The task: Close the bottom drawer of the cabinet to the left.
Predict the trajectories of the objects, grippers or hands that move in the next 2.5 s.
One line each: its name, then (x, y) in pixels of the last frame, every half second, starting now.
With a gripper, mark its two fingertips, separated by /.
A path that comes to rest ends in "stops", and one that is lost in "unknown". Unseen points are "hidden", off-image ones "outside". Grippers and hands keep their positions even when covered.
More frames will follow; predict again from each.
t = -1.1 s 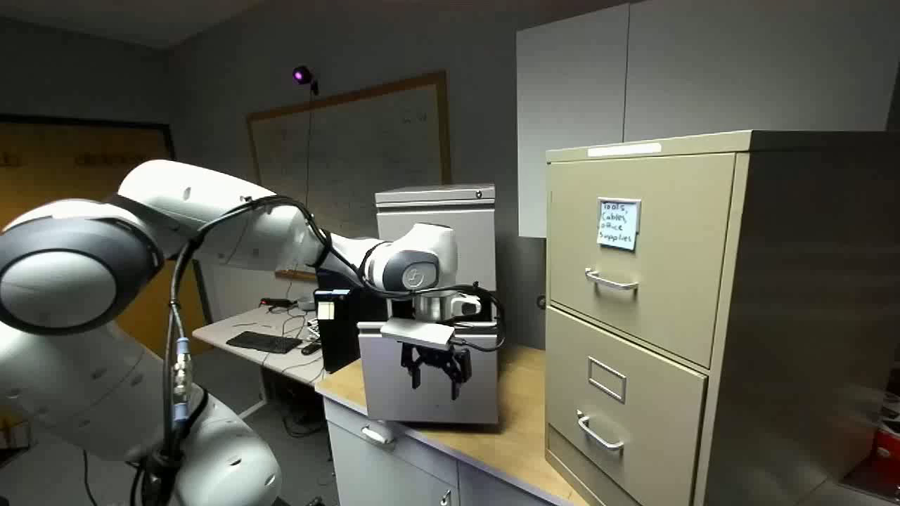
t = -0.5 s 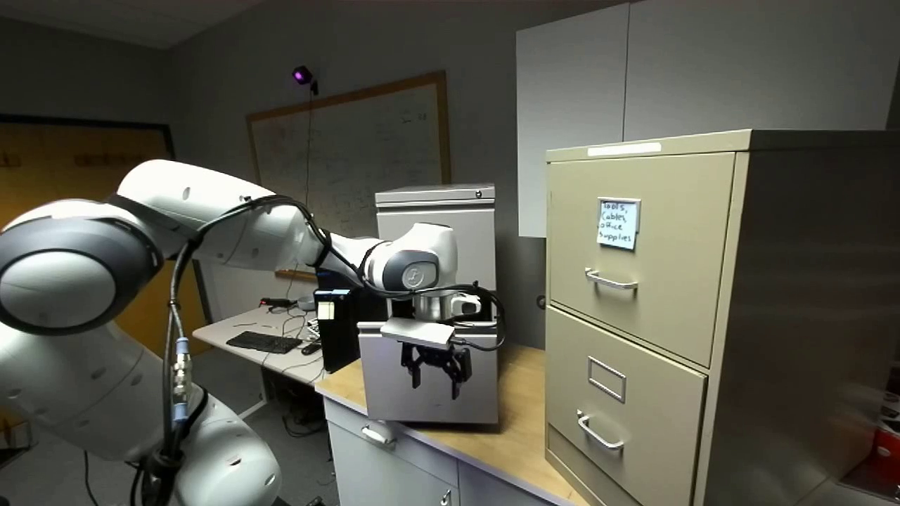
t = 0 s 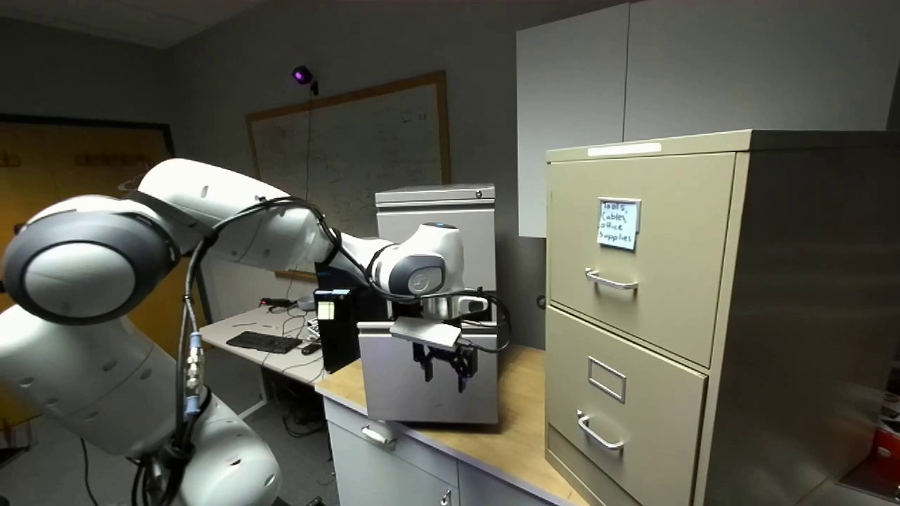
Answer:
grey metal drawer: (430, 368) (430, 368) (430, 368) (431, 365) (433, 360) (436, 351)
gripper: (463, 390)/(431, 381) (469, 369)/(459, 364) (475, 364)/(475, 363) (479, 337)/(479, 336) (479, 329)/(479, 329) (478, 319)/(478, 319)

